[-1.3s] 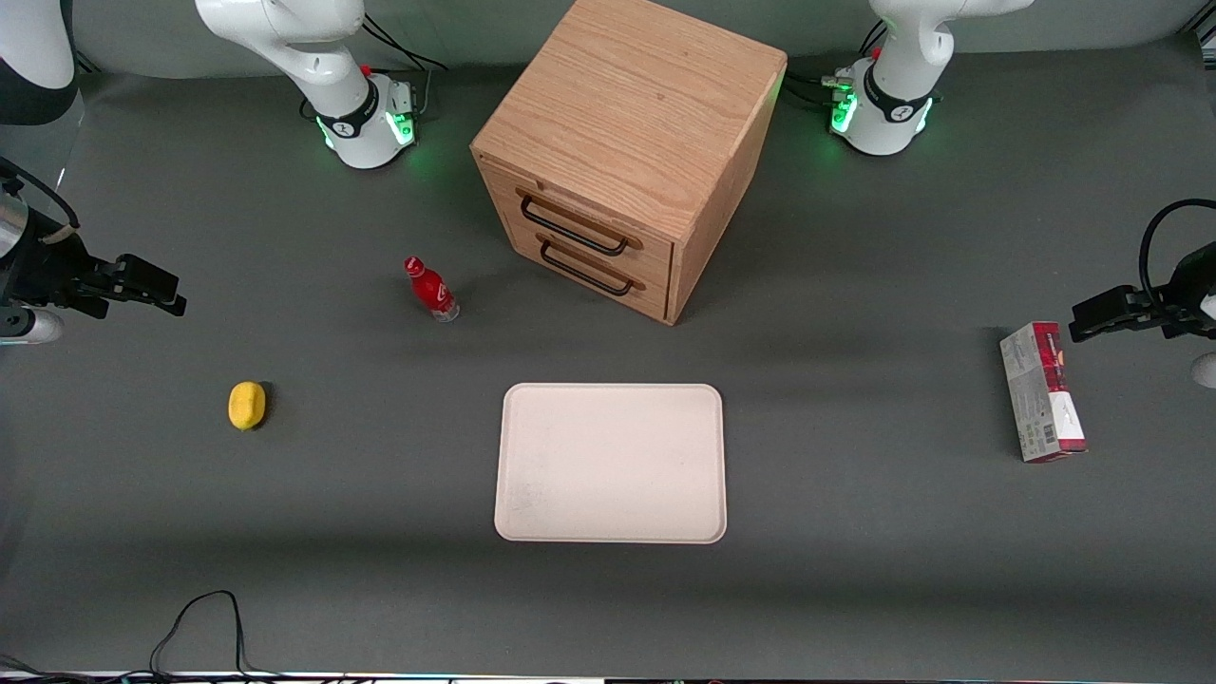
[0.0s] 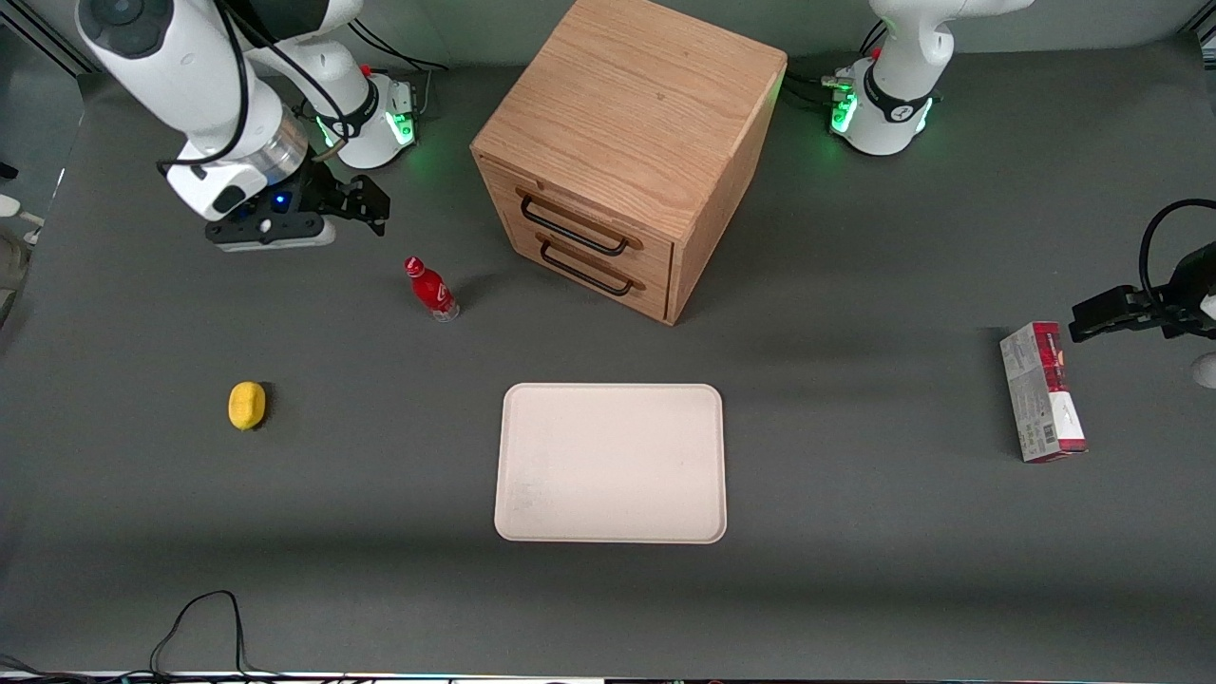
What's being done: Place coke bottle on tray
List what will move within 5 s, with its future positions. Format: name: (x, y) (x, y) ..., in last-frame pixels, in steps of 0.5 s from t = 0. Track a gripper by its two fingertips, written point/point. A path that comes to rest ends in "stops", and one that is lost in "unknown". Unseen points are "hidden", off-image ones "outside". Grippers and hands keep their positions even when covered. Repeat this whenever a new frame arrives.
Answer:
red coke bottle: (431, 289) (431, 289) (431, 289) (431, 289) (431, 289) (431, 289) (426, 289) (377, 251) (374, 273) (436, 367) (487, 416)
gripper: (315, 235)/(379, 231) (334, 214)/(396, 207) (360, 242)/(416, 236) (383, 269)/(435, 263) (389, 273)/(439, 268) (406, 274)/(427, 272) (402, 271)/(420, 269) (343, 222)/(366, 220) (336, 243)/(360, 241) (409, 350)/(434, 346) (453, 397)/(477, 392)

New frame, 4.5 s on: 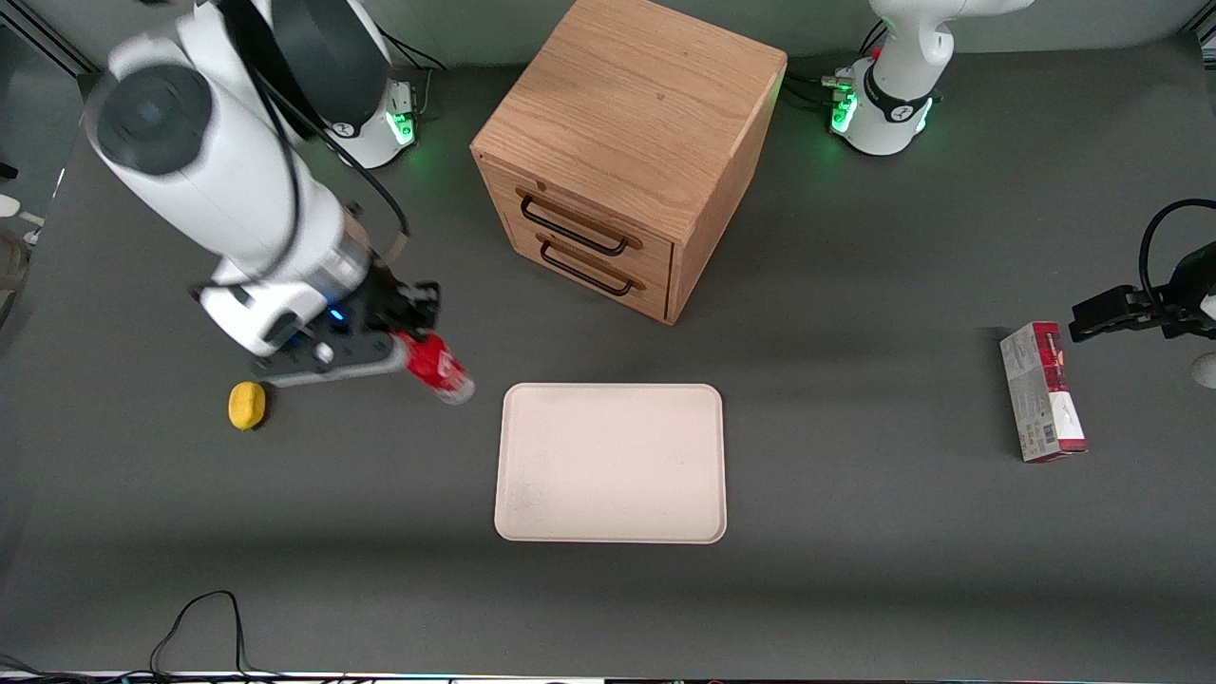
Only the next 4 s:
red coke bottle: (431, 363) (484, 412) (514, 468) (513, 484) stops
gripper: (401, 343)/(426, 339) (451, 393)/(475, 388) (489, 454)/(510, 450) (491, 472)/(510, 468) (473, 478)/(525, 468) (395, 412)/(468, 399) (231, 382)/(307, 378) (141, 342)/(210, 343) (123, 325)/(192, 323)

